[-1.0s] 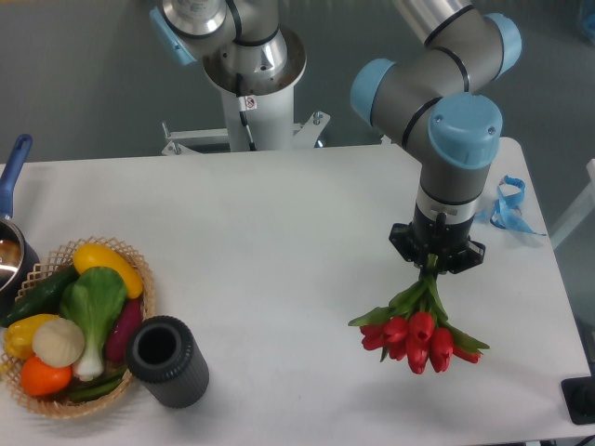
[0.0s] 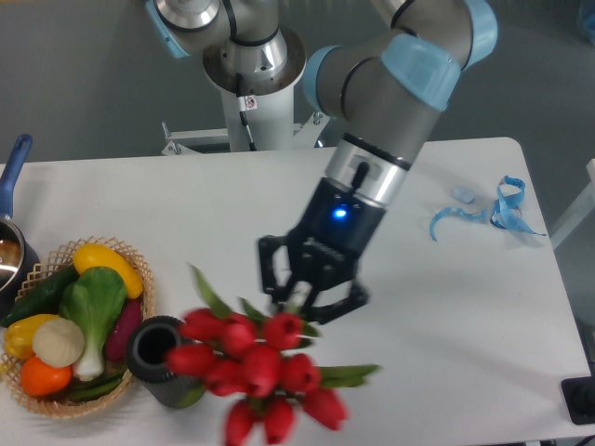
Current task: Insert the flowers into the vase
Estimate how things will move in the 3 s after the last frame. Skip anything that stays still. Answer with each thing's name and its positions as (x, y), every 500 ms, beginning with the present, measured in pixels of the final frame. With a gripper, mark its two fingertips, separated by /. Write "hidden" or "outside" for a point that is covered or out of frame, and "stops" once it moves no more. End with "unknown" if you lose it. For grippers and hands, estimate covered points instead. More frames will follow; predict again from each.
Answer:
red tulip bouquet: (263, 361) (156, 328) (88, 323) (84, 329) (105, 328) (121, 332) (137, 336)
gripper: (303, 339)/(303, 339) (170, 330)/(170, 330) (122, 340)/(122, 340) (110, 351)/(110, 351) (145, 332)/(144, 331) (181, 352)/(155, 297) (214, 314)/(181, 264)

